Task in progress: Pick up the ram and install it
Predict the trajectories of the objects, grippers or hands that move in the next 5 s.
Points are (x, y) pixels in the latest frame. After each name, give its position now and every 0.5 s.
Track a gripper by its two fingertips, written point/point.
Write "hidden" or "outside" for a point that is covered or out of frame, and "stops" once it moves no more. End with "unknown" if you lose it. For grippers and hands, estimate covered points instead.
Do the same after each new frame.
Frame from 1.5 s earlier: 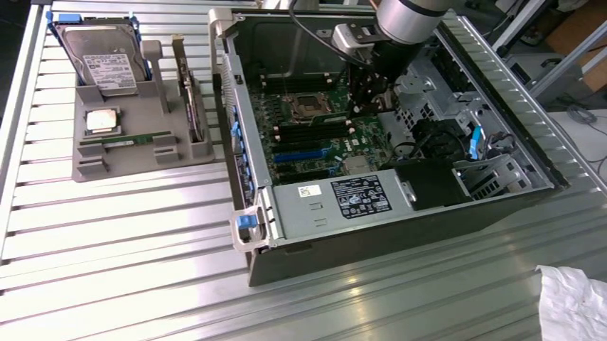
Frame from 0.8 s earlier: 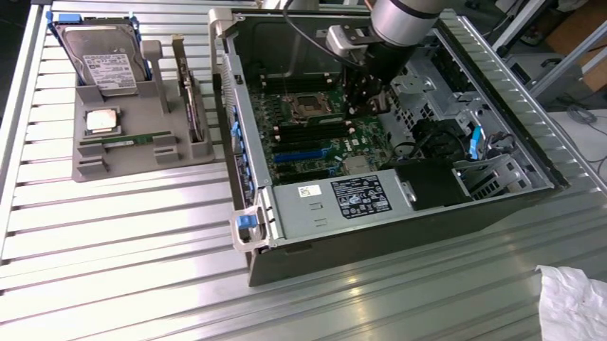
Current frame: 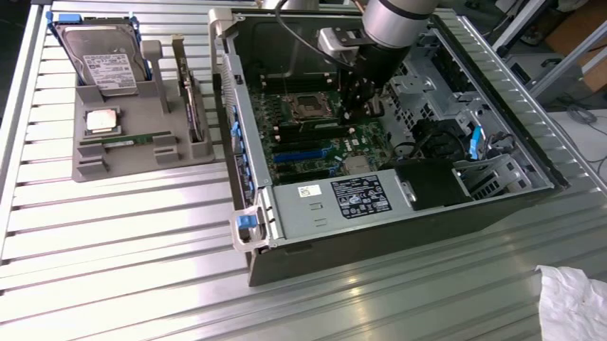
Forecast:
gripper: (340, 121)/(341, 122) (336, 123)/(336, 125) (332, 122)/(333, 124) (327, 124)/(328, 126) stops

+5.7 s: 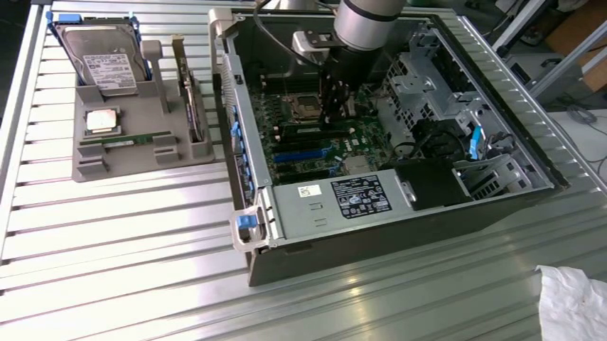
gripper: (324, 126)/(324, 128) (323, 127)/(324, 128) (323, 128)/(324, 129) (323, 129)/(323, 130) (322, 126)/(325, 133) (325, 121)/(327, 126) (332, 122)/(332, 122) (345, 119)/(345, 119) (357, 115)/(357, 115) (369, 110)/(369, 111) (374, 105)/(374, 105)

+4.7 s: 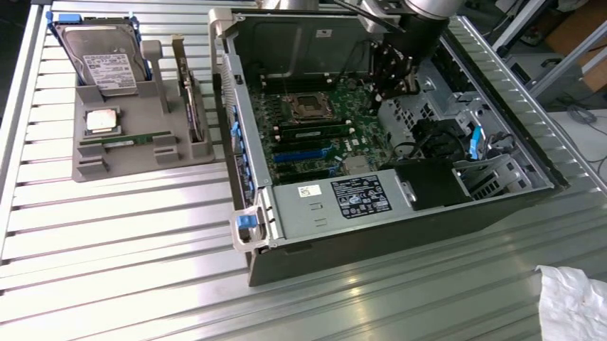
gripper: (372, 108)/(372, 108) (374, 105)/(374, 105) (374, 105)/(374, 105) (359, 110)/(359, 111) (354, 114)/(354, 115) (350, 117)/(350, 117) (348, 122)/(348, 122) (347, 123)/(347, 124) (348, 120)/(348, 120) (330, 122)/(330, 122) (303, 124)/(303, 125)

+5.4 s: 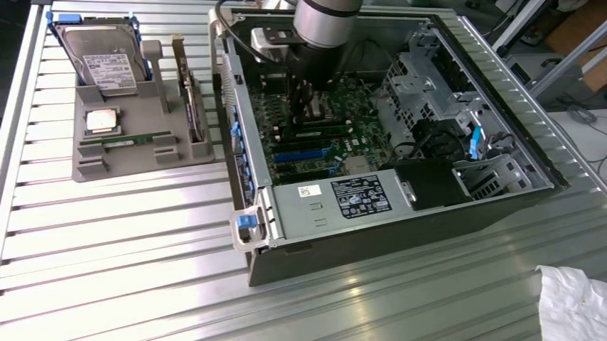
gripper: (293, 128)/(293, 128) (292, 131)/(292, 131) (292, 132)/(292, 132) (298, 129)/(298, 129) (321, 126)/(321, 127) (335, 125)/(336, 125) (346, 123)/(346, 123) (358, 121)/(358, 121) (364, 119)/(364, 119) (375, 118)/(375, 118) (380, 115)/(380, 116)

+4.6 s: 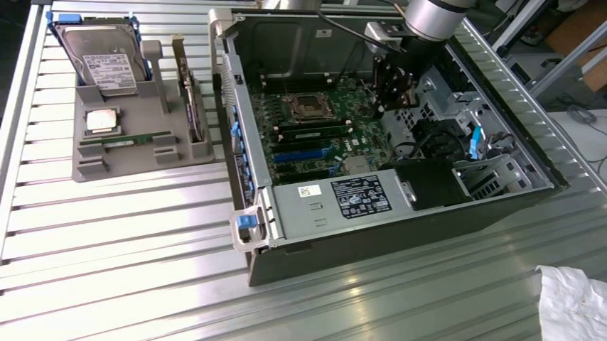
gripper: (376, 118)/(376, 118) (382, 115)/(382, 115) (389, 107)/(389, 108) (391, 104)/(391, 104) stops

